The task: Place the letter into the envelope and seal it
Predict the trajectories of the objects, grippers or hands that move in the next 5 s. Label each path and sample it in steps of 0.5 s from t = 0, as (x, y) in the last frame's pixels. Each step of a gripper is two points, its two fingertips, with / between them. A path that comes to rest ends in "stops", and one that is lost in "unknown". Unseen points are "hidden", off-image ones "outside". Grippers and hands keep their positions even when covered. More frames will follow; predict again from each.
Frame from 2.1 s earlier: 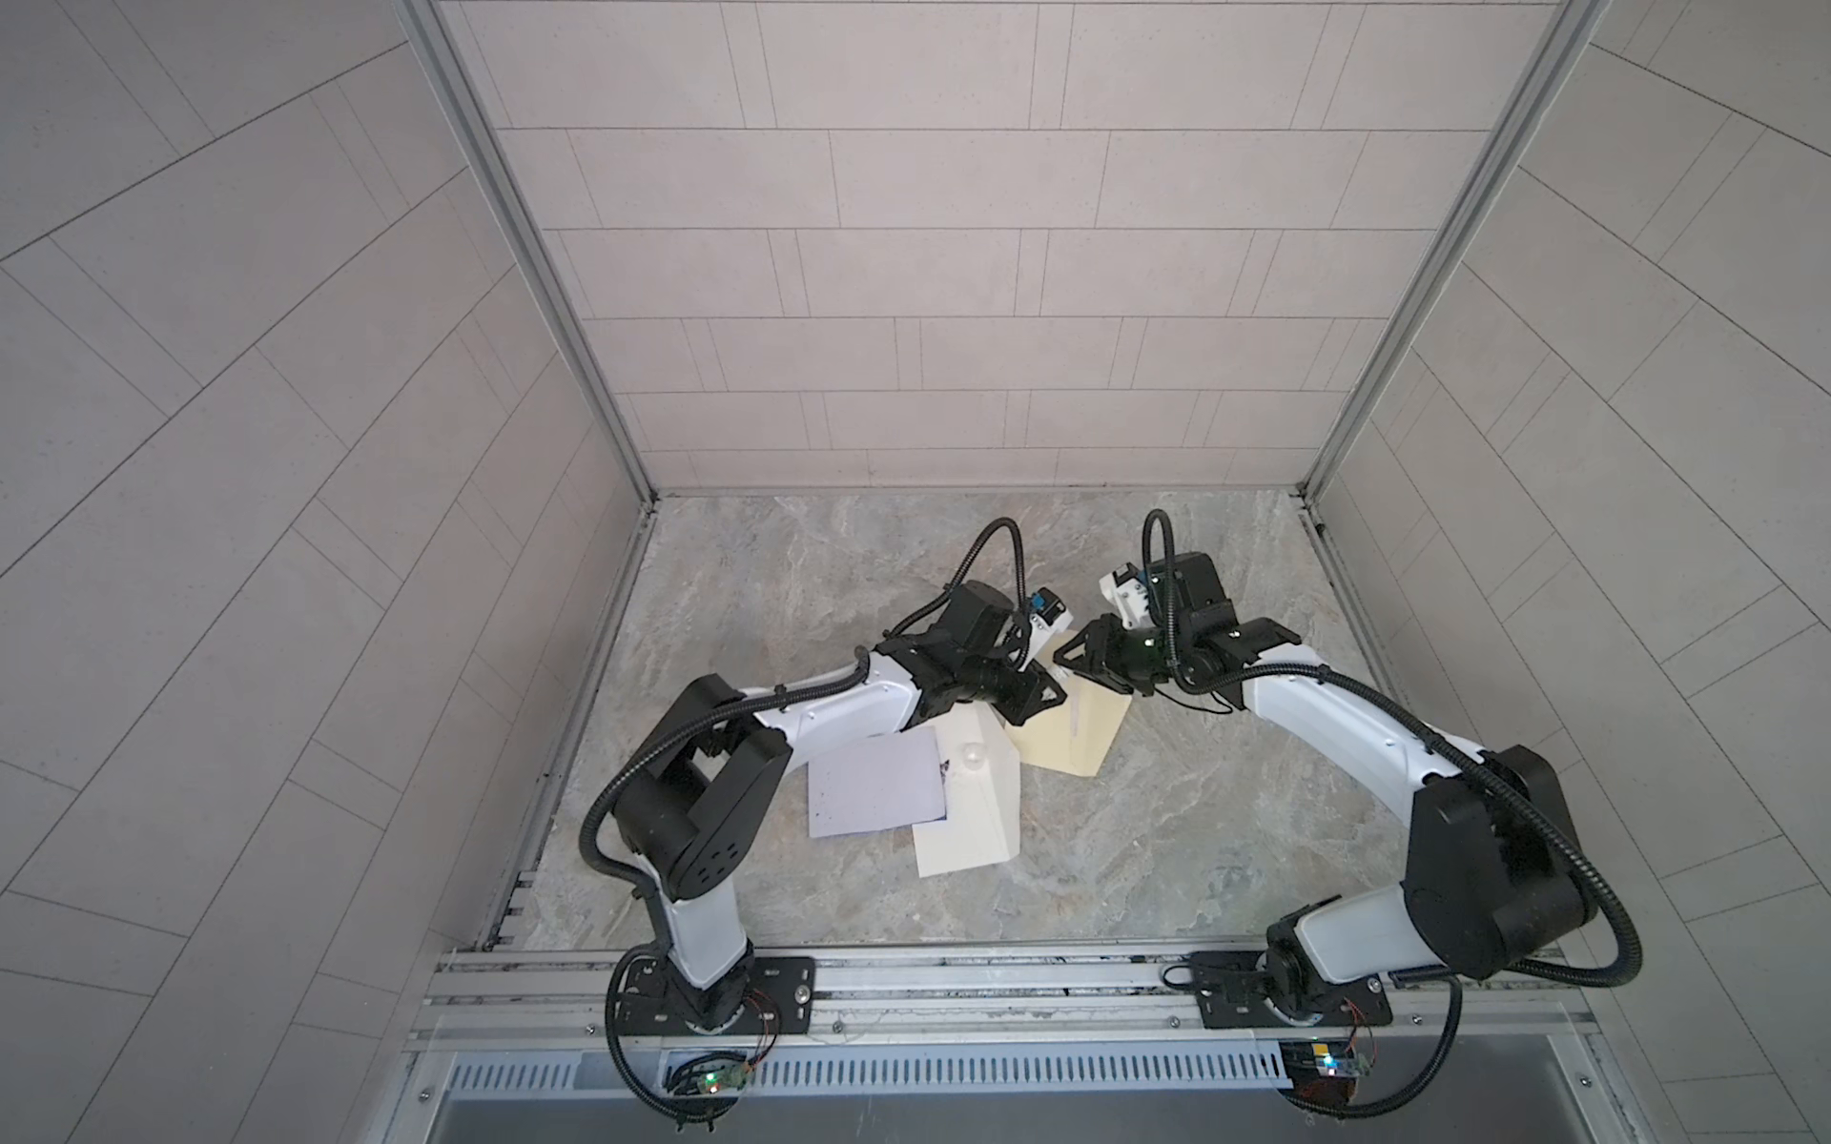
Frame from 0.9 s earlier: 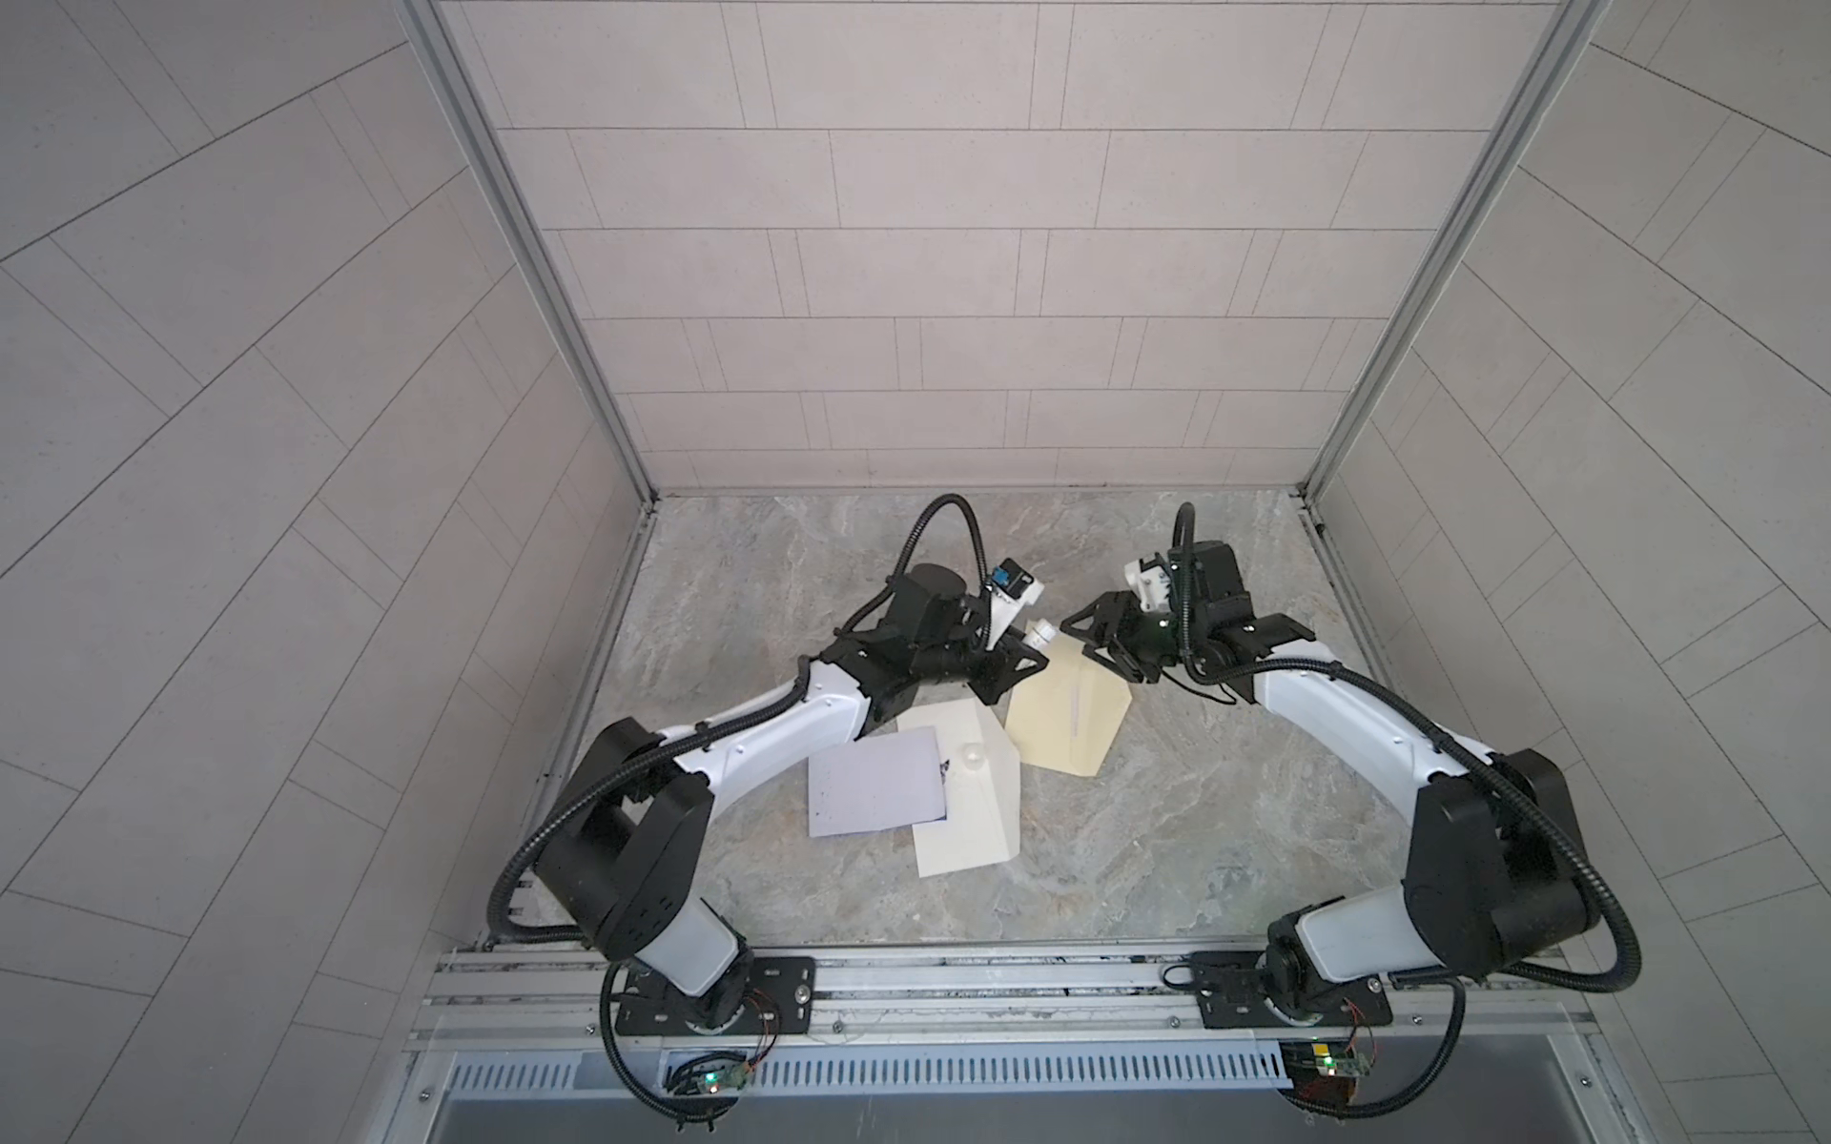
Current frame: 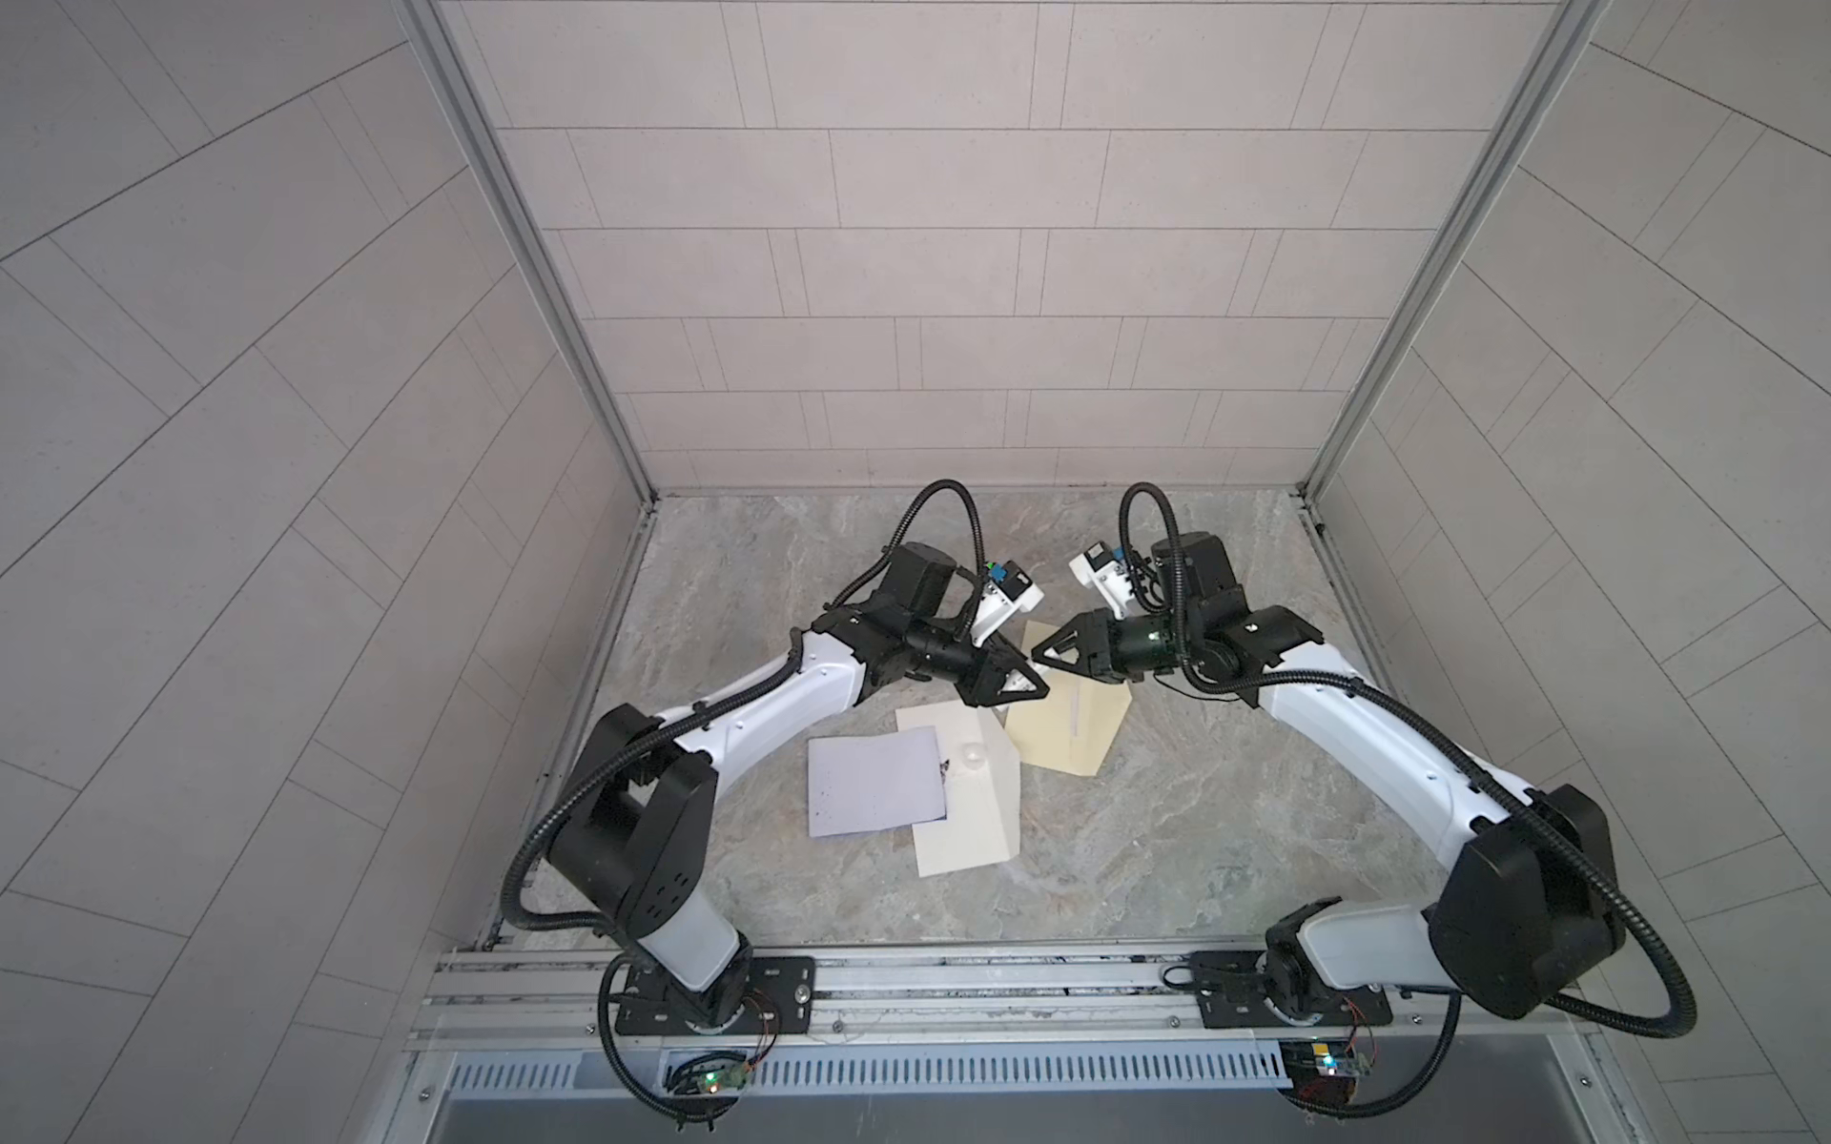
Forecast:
right gripper: (1033, 652)/(1044, 664) (1038, 652)/(1050, 669) (1046, 640)/(1064, 660) (1053, 631)/(1075, 653) (1053, 641)/(1069, 656) (1053, 646)/(1065, 660) (1050, 642)/(1057, 663) (1057, 613)/(1075, 640) (1050, 615)/(1071, 637) (1044, 639)/(1056, 657) (1048, 629)/(1061, 654)

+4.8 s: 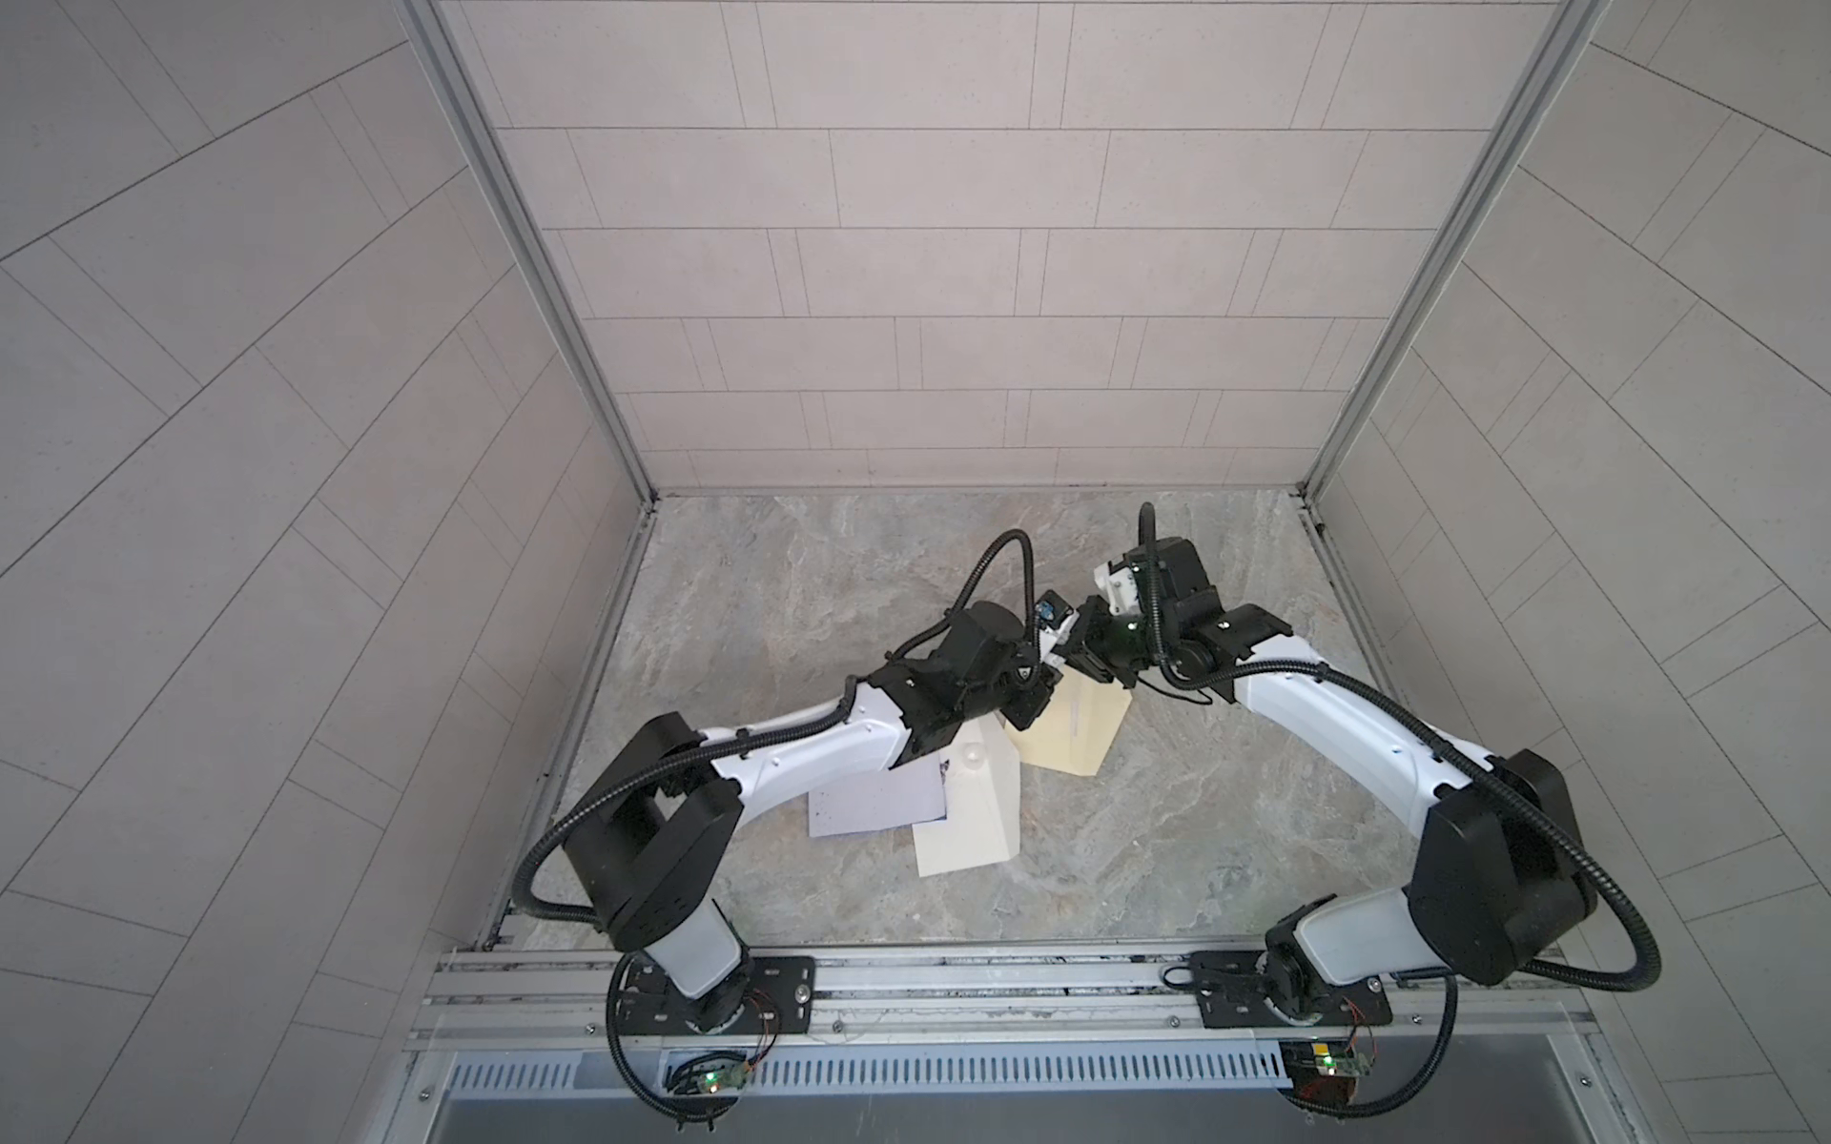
left gripper: (1059, 675)/(1039, 655) (1051, 660)/(1023, 635) (1067, 663)/(1041, 635) (1064, 664)/(1040, 638) (1053, 664)/(1032, 643) (1052, 661)/(1029, 641) (1061, 660)/(1034, 634) (1067, 666)/(1039, 638) (1043, 662)/(1018, 632) (1003, 655)/(988, 624) (994, 660)/(984, 626)
right gripper: (1056, 638)/(1064, 661) (1036, 615)/(1057, 643) (1048, 607)/(1070, 631) (1048, 614)/(1067, 635) (1046, 622)/(1058, 646) (1046, 616)/(1060, 642) (1047, 607)/(1066, 630) (1039, 623)/(1056, 641) (1031, 623)/(1048, 645) (1020, 623)/(1037, 652) (1013, 627)/(1031, 658)

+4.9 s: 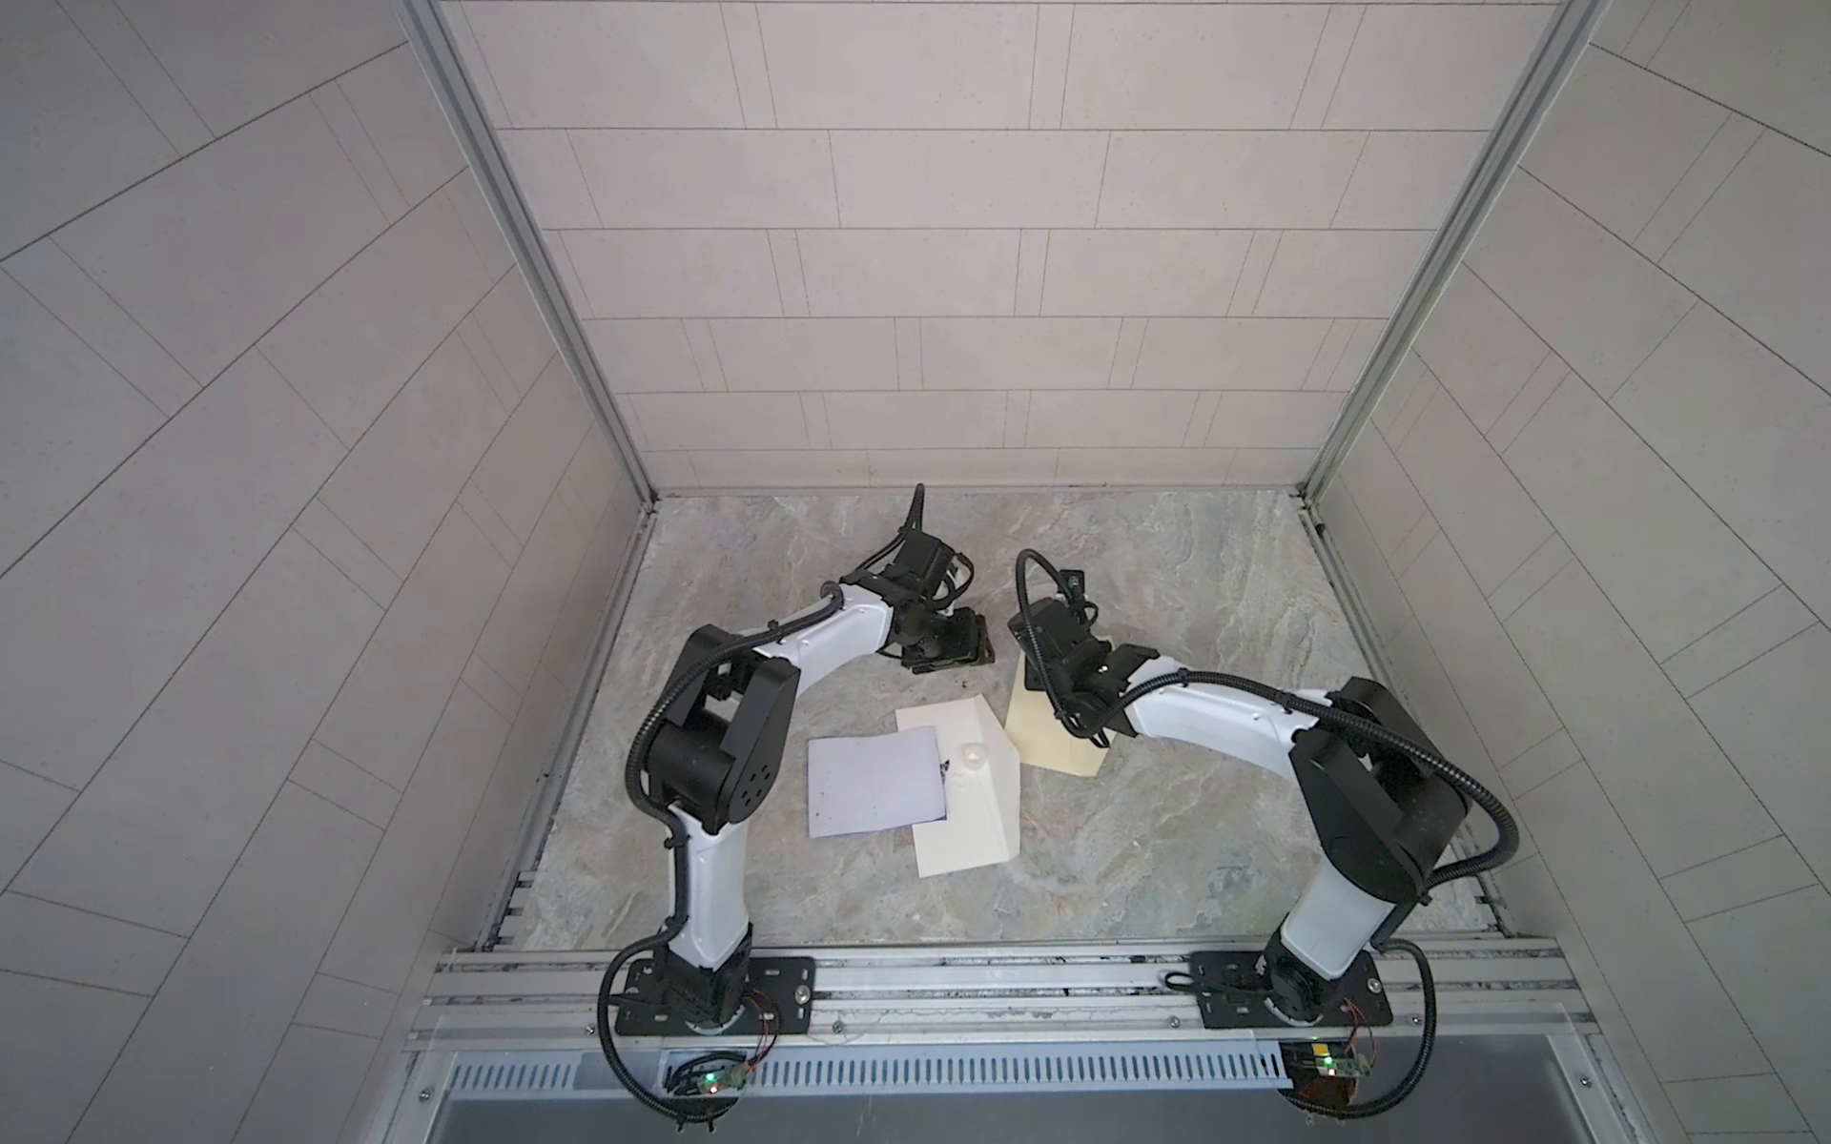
left gripper: (993, 658)/(981, 623) (1001, 669)/(993, 635) (1027, 686)/(1021, 652) (1024, 696)/(1023, 655) (1021, 703)/(1024, 658) (1022, 700)/(1025, 660) (1028, 699)/(1029, 666) stops
right gripper: (1013, 623)/(1030, 655) (1016, 641)/(1033, 672) (1039, 655)/(1044, 692) (1050, 657)/(1051, 692) (1053, 655)/(1052, 691) (1033, 645)/(1039, 687) (1039, 651)/(1044, 692) (1055, 662)/(1059, 704) stops

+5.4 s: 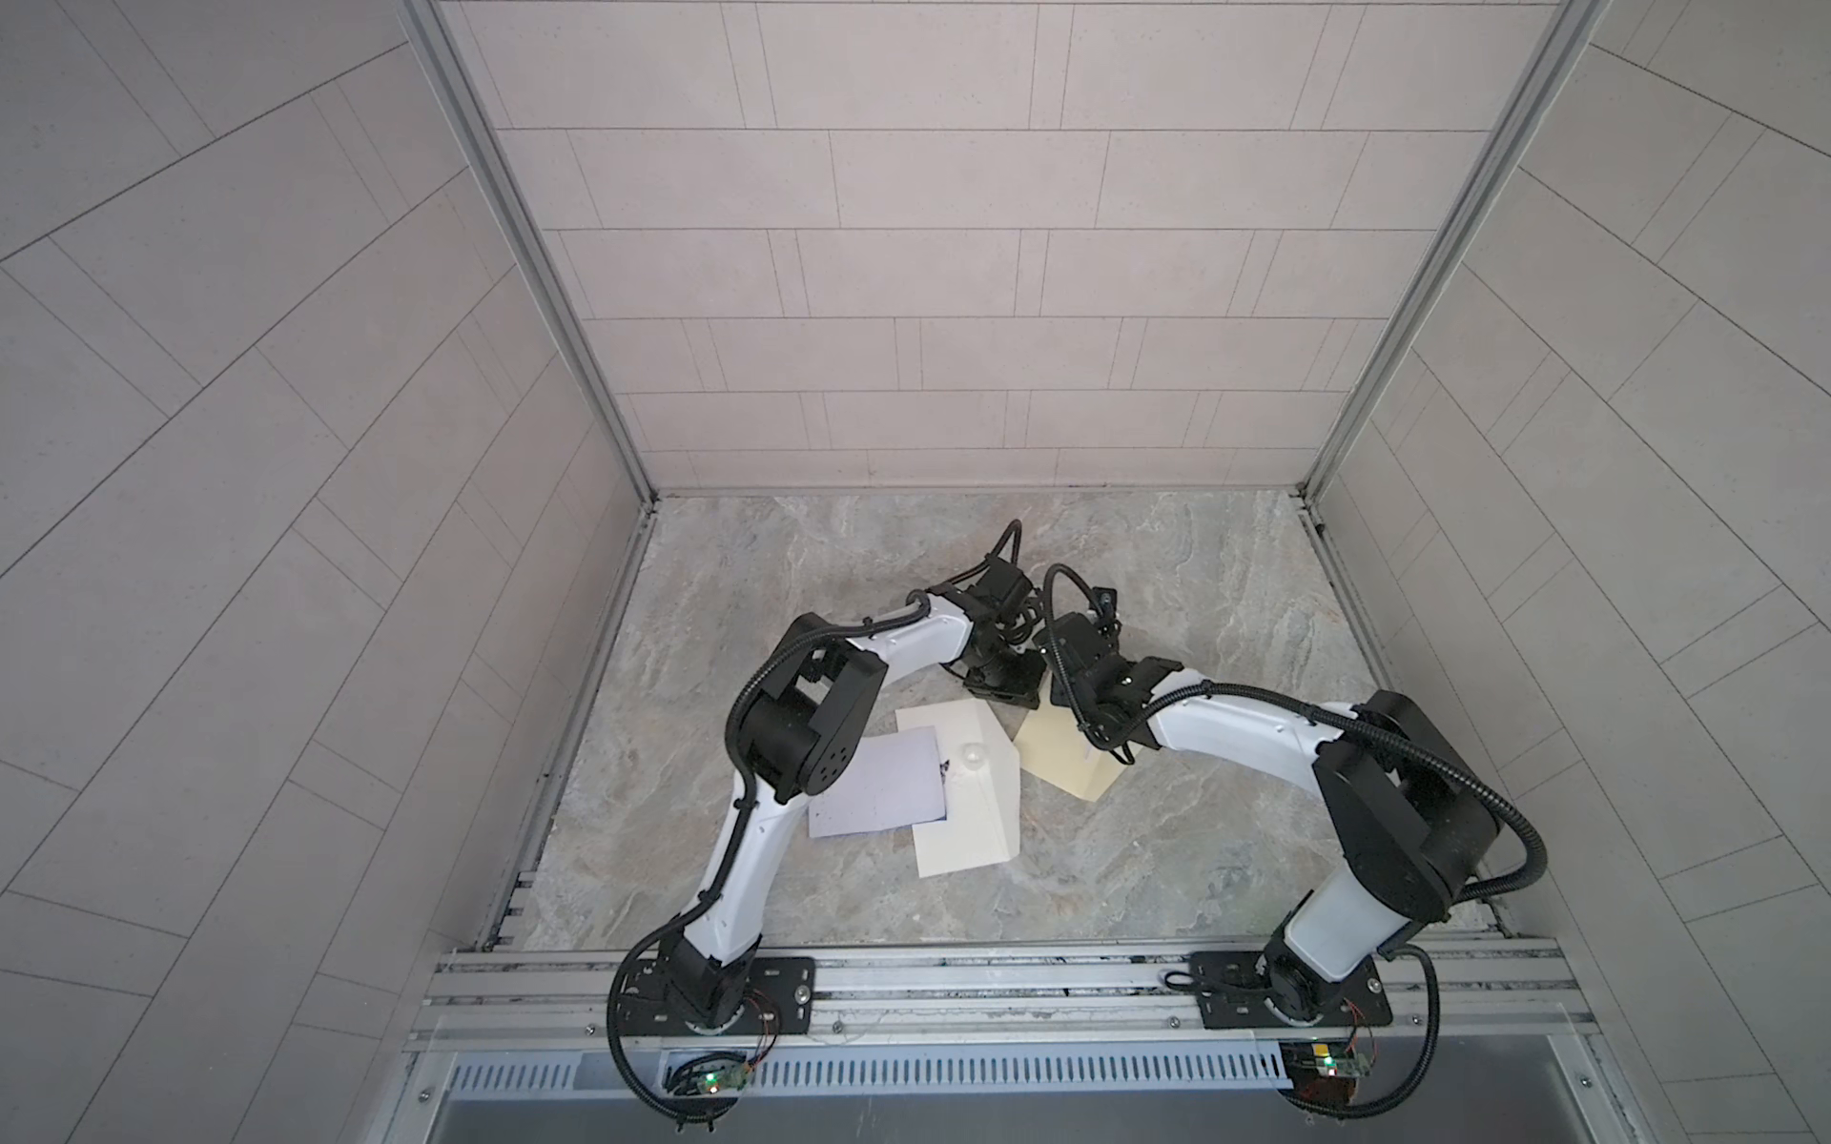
white glue stick: hidden hidden hidden hidden hidden hidden hidden hidden hidden (1222, 726) (1199, 769)
right gripper: (1053, 658)/(1053, 698) (1064, 655)/(1067, 698) (1072, 650)/(1075, 692) (1074, 651)/(1074, 692) (1077, 653)/(1074, 693) (1080, 657)/(1077, 694) (1059, 673)/(1063, 712) (1047, 681)/(1056, 721) (1104, 686)/(1096, 721) (1230, 715)/(1239, 735) (1216, 744)/(1230, 769)

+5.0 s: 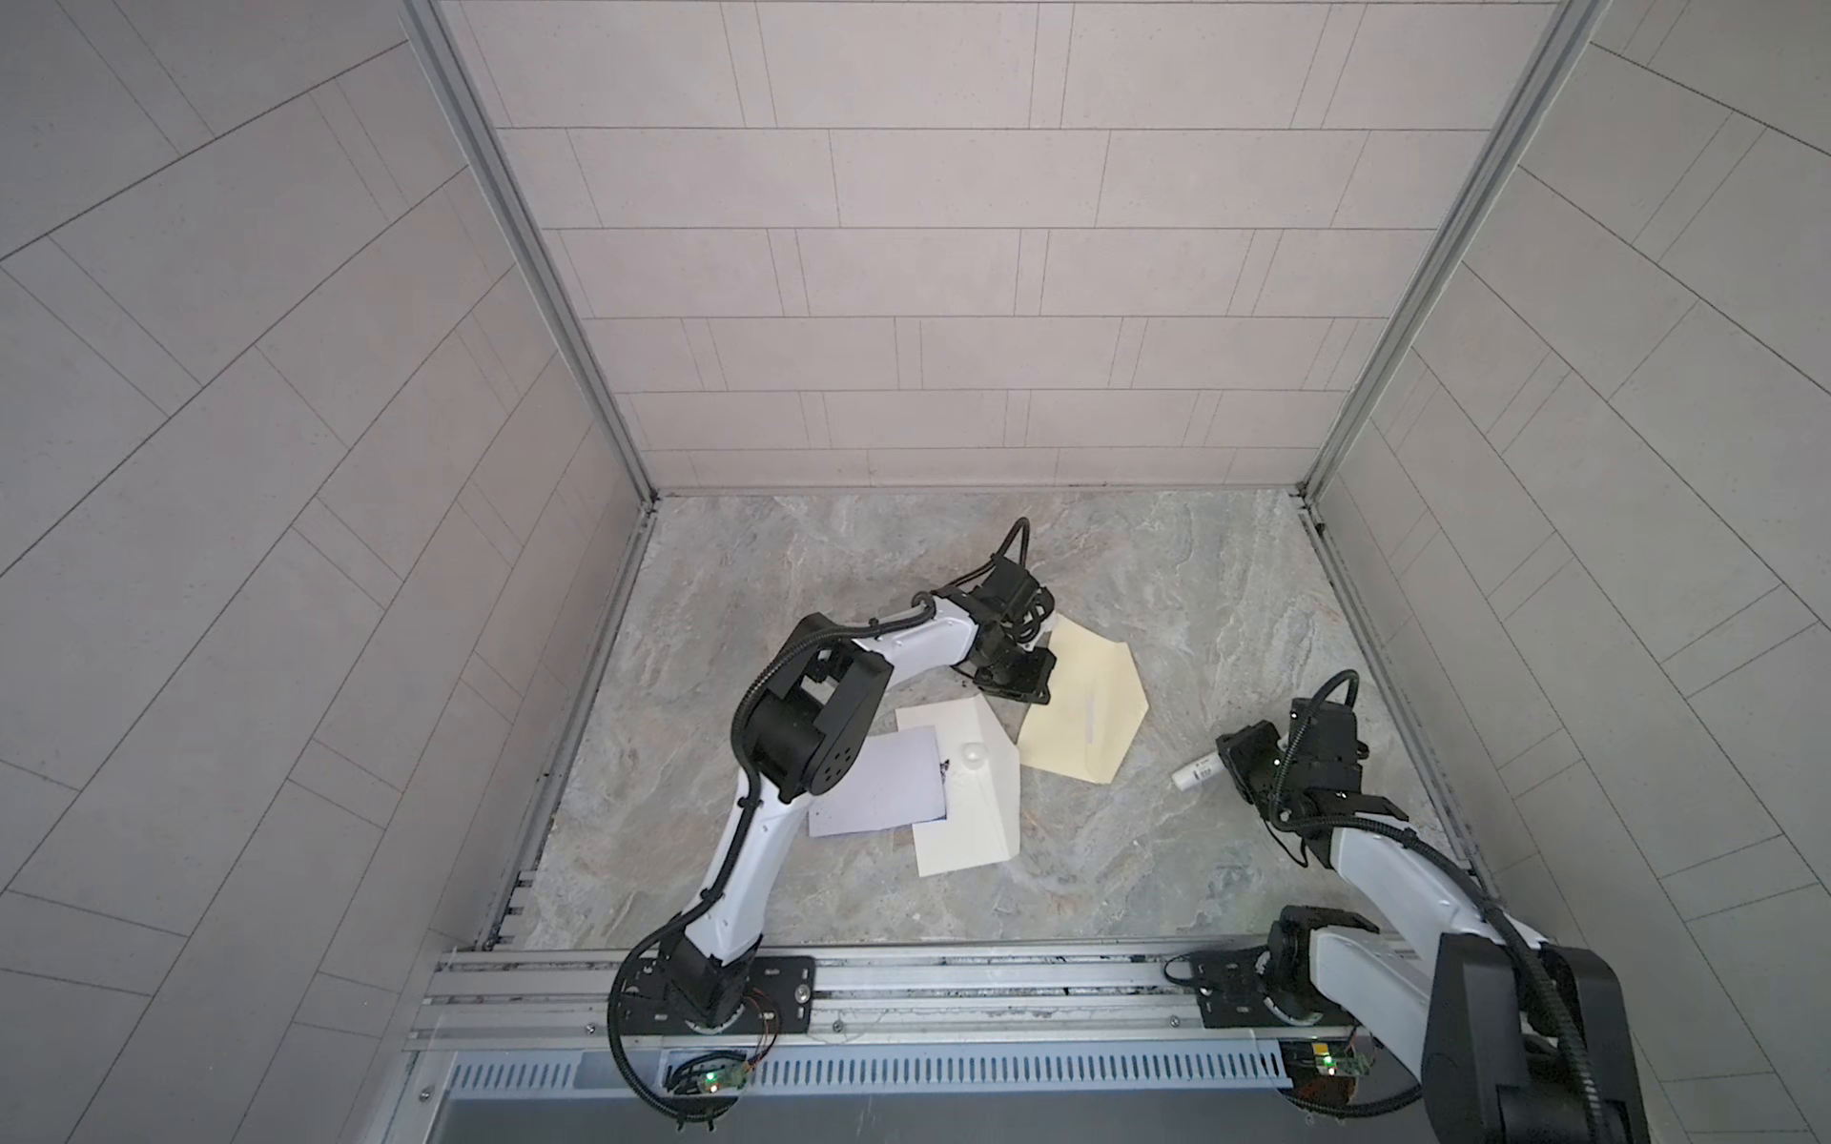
white glue stick: (1199, 769) (1166, 752) (1134, 736) (1095, 720) (1062, 706) (1053, 699) stops
right gripper: (1216, 744)/(1230, 769) (1178, 721)/(1189, 745) (1141, 699)/(1147, 720) (1099, 681)/(1102, 703) (1069, 666)/(1070, 689) (1096, 684)/(1096, 705) (1093, 694)/(1088, 716) (1069, 682)/(1063, 703) stops

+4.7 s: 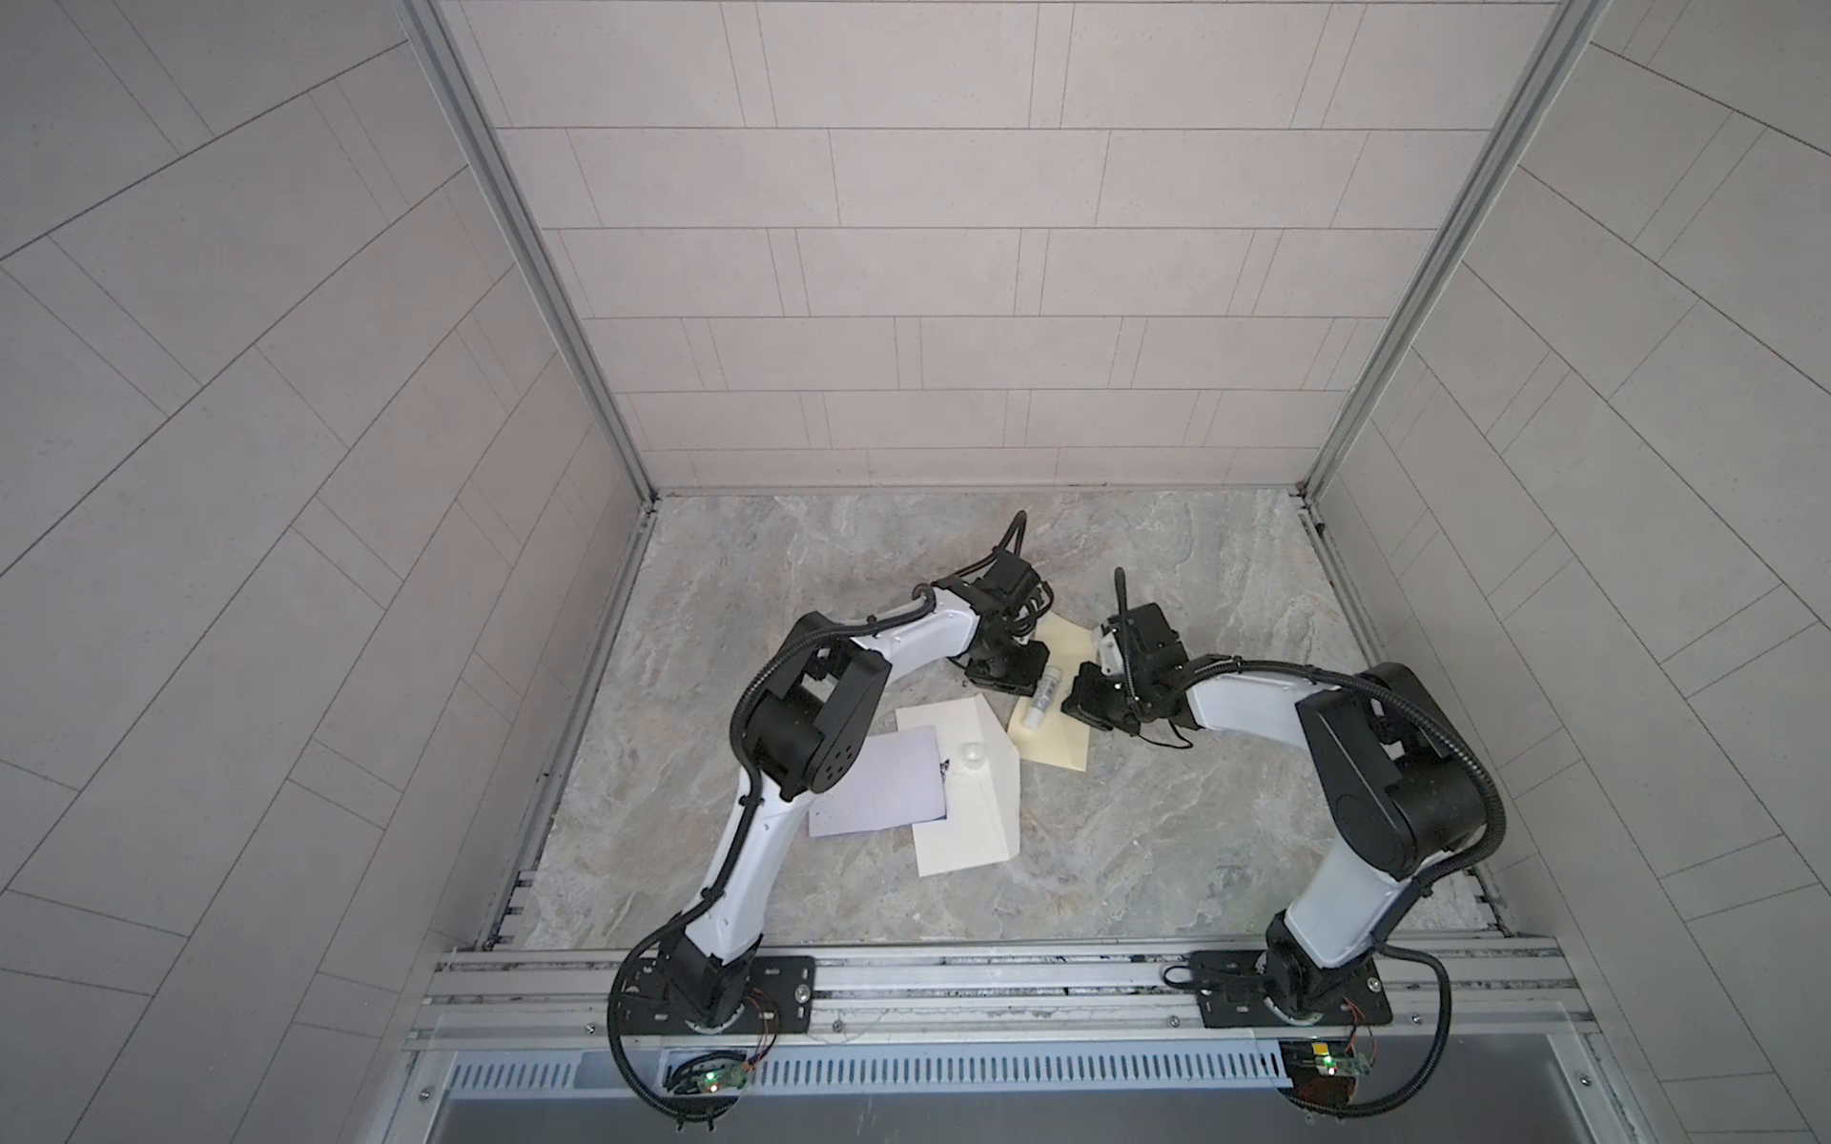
left gripper: (1033, 692)/(1047, 655) (1030, 692)/(1044, 655) (1030, 692)/(1044, 652) (1028, 673)/(1037, 633) (963, 713)/(974, 673) (932, 727)/(940, 688) (914, 731)/(918, 693) stops
right gripper: (1073, 686)/(1061, 709) (1061, 672)/(1053, 695) (1076, 666)/(1079, 686) (1083, 693)/(1086, 715) (1041, 702)/(1053, 730) (1009, 716)/(1025, 744) (982, 731)/(1002, 760) (956, 746)/(978, 775) (1017, 694)/(1033, 725) (1072, 671)/(1080, 704) (1087, 678)/(1093, 712)

